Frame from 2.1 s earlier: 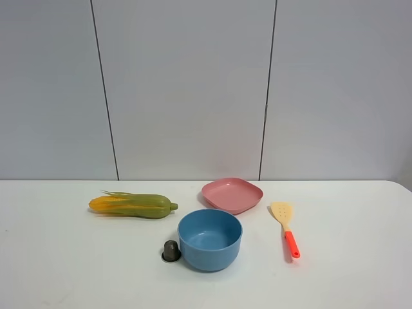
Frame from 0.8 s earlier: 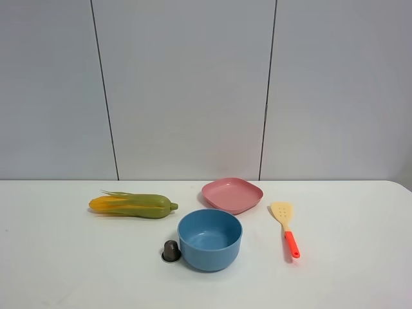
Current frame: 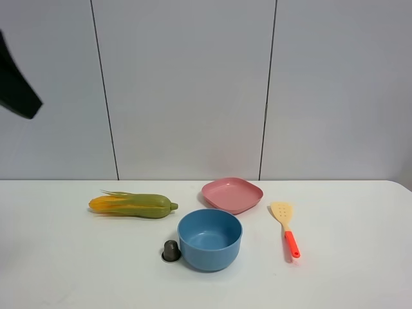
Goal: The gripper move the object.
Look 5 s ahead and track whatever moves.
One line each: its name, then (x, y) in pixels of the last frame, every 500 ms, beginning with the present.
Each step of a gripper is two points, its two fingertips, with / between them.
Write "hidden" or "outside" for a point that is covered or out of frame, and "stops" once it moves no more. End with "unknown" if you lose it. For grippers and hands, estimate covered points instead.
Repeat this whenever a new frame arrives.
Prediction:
blue bowl: (210, 239) (210, 239) (210, 239) (210, 239) (210, 239) (208, 239) (203, 229) (201, 209) (211, 175) (229, 159) (230, 177)
black robot gripper: (0, 113)/(36, 113) (139, 134)/(193, 153) (206, 185)/(253, 216) (210, 236)/(243, 264) (207, 243)/(232, 270) (212, 250)/(229, 268) (220, 250)/(226, 254) (223, 228)/(228, 232) (235, 193)/(240, 196) (248, 175)/(253, 178) (240, 192)/(245, 195)

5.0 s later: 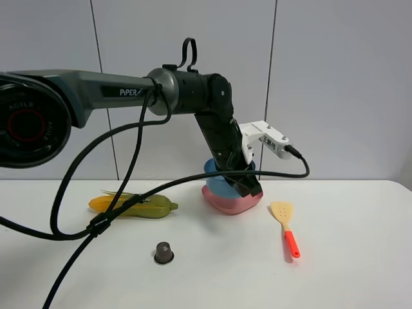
blue bowl: (230, 177) (233, 183) (236, 175) (236, 184) (237, 191) stops
black robot gripper: (240, 192)/(245, 195) (234, 196)/(237, 200) (234, 190)/(237, 194) (234, 189)/(246, 199) (224, 168)/(248, 184) (180, 85)/(222, 104) (58, 0)/(102, 5) outside outside outside outside

